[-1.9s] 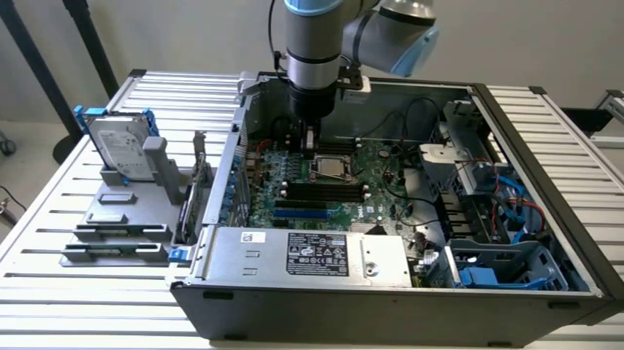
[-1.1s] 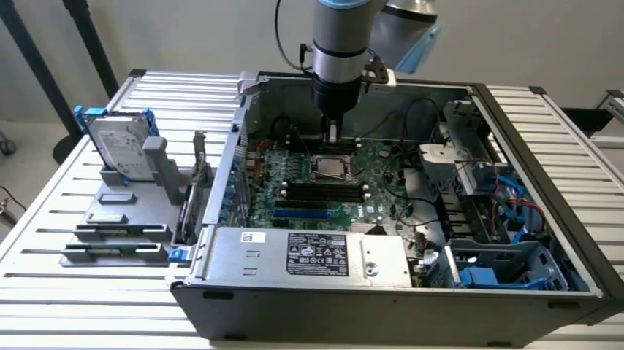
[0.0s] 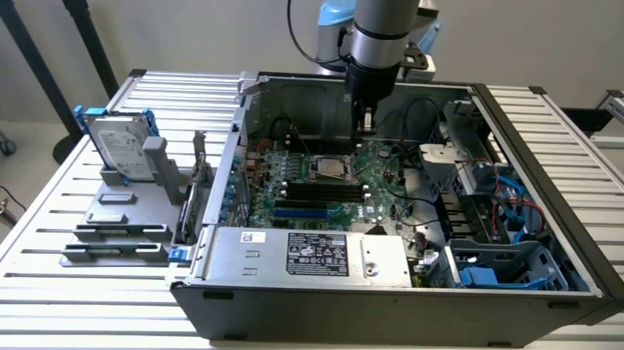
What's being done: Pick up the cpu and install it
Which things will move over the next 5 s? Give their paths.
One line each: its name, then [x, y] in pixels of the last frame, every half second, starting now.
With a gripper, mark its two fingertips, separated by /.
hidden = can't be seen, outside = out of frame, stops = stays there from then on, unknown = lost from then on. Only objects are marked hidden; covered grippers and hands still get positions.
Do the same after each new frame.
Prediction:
metal CPU socket locking lever: [365, 168] [365, 168] [365, 168] [365, 168] [365, 168] [365, 168] [365, 168] [361, 165] [355, 160] [349, 159] [340, 165]
gripper: [357, 142]/[357, 141] [369, 139]/[369, 138] [381, 139]/[381, 139] [385, 141]/[385, 141] [384, 146]/[384, 145] [383, 149]/[383, 149] [381, 152]/[381, 152] [375, 152]/[375, 151] [367, 151]/[367, 151] [356, 150]/[356, 150] [347, 149]/[347, 149]

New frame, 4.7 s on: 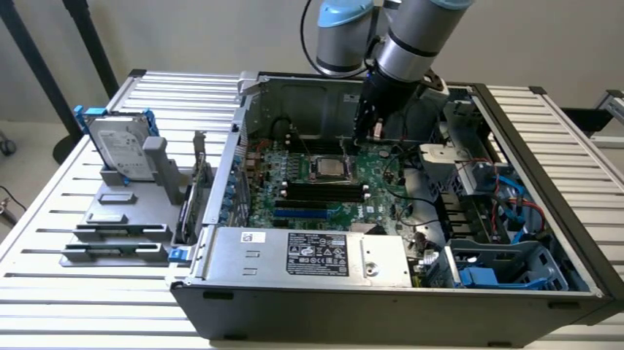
metal CPU socket locking lever: [345, 159] [337, 169] [331, 175] stops
gripper: [352, 150]/[352, 150] [343, 148]/[343, 148] [334, 148]/[334, 147] [326, 149]/[326, 149] [320, 153]/[320, 153] [314, 156]/[314, 156] [313, 160]/[313, 159] [311, 163]/[311, 162] stops

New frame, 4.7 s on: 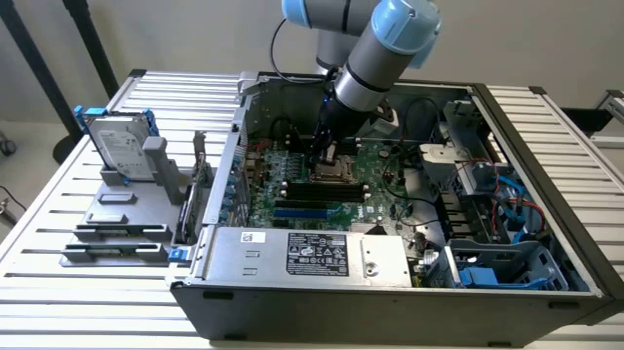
gripper: [309, 166]/[310, 165] [309, 166]/[309, 166] [309, 165]/[310, 164] [306, 162]/[306, 162] [297, 160]/[297, 159] [295, 159]/[295, 159] [295, 159]/[295, 159] [295, 159]/[295, 159] [293, 159]/[293, 159] stops

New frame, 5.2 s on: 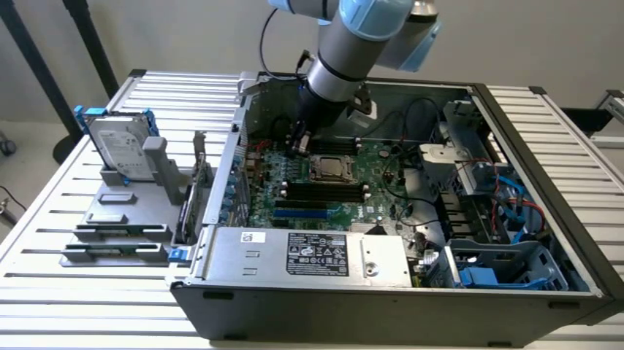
gripper: [290, 156]/[290, 156] [290, 152]/[290, 152] [290, 148]/[290, 148] [290, 146]/[290, 145] [288, 145]/[288, 144] [287, 143]/[287, 143] [288, 142]/[288, 142] [288, 140]/[288, 139] [288, 137]/[288, 137] stops

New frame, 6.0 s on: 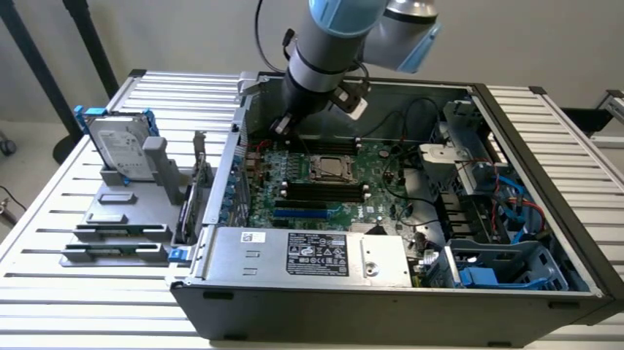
metal CPU socket locking lever: [303, 143] [304, 143] [305, 142] [305, 142] [306, 141] [307, 141] [309, 140] [313, 141] [319, 142] [322, 144] [324, 145]
gripper: [289, 133]/[289, 133] [287, 133]/[287, 133] [289, 132]/[289, 132] [291, 129]/[291, 129] [293, 128]/[293, 128] [295, 129]/[295, 128] [298, 129]/[299, 129] [303, 132]/[303, 131] [308, 133]/[308, 133] [313, 135]/[313, 134] [314, 137]/[314, 136]

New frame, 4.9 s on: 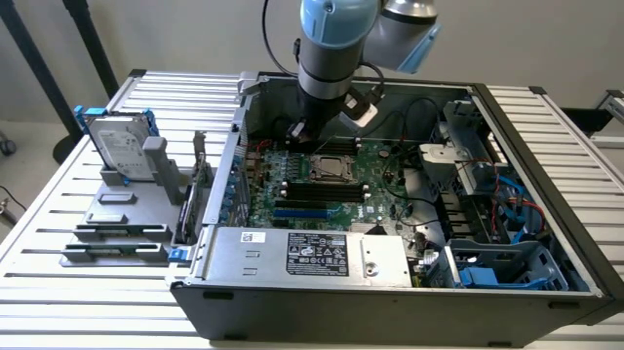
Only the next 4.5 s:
gripper: [314, 136]/[314, 136] [313, 139]/[314, 138] [314, 142]/[314, 142] [314, 145]/[314, 145] [314, 147]/[314, 147] stops

